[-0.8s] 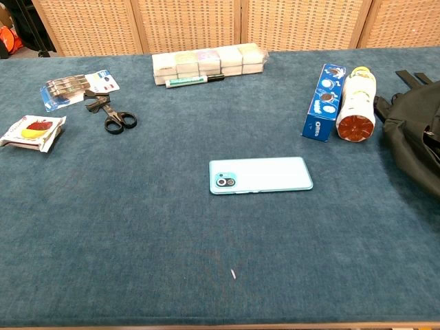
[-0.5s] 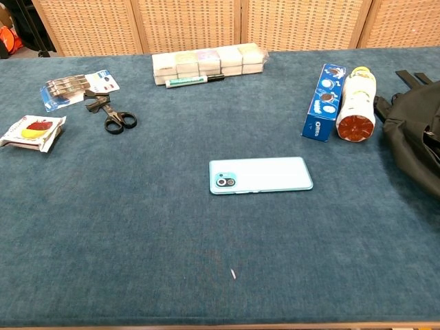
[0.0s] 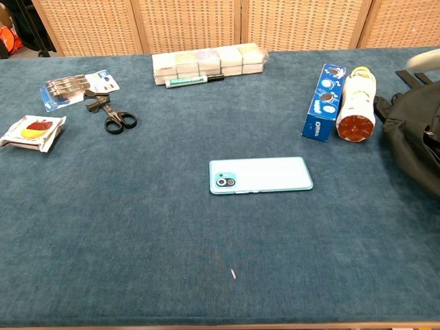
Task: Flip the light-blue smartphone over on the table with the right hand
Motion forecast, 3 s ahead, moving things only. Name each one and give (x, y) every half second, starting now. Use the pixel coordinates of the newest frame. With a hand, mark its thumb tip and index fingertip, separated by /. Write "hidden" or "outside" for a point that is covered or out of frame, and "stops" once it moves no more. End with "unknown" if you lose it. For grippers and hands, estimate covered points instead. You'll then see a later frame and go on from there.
light-blue smartphone: (260, 175) (260, 175) (260, 175) (261, 174) (259, 154) (256, 137) (254, 141)
right robot hand: (439, 127)/(408, 65) (326, 178)/(287, 128) (272, 198)/(233, 156) (265, 192)/(231, 156) (260, 158)/(234, 137) (260, 133)/(238, 117) (267, 139)/(243, 113)

